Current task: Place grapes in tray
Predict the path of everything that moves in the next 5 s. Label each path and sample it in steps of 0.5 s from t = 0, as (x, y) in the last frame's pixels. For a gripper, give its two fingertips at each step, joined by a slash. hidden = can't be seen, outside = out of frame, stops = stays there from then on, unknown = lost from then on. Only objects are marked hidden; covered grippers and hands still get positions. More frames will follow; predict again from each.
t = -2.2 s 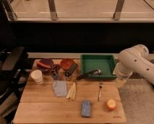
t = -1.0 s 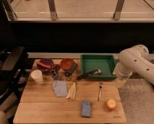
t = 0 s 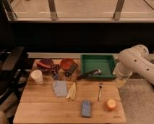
robot's right gripper: (118, 87)/(114, 73) (112, 86)/(109, 72) (96, 82)/(95, 68) (89, 78)/(88, 64) (88, 78)/(86, 64) (75, 79)/(73, 66) (67, 78)/(67, 65) (61, 75)/(63, 62) (61, 75)/(63, 61) (57, 75)/(60, 62) (58, 71)/(62, 59)

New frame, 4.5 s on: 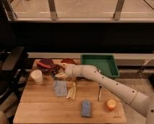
bunch of dark red grapes: (54, 69) (54, 69) (54, 69) (54, 68) (53, 67) (52, 66) (52, 65) (57, 62) (68, 60) (77, 59) (82, 58)
robot's right gripper: (57, 75)/(60, 62) (58, 71)/(62, 59) (54, 72)/(58, 60) (52, 72)/(55, 61) (53, 68)/(54, 65) (53, 67)/(53, 66) (53, 64)/(53, 63) (57, 59)/(58, 58) (69, 57)/(70, 56) (81, 56)/(82, 55) (81, 56)/(81, 55)

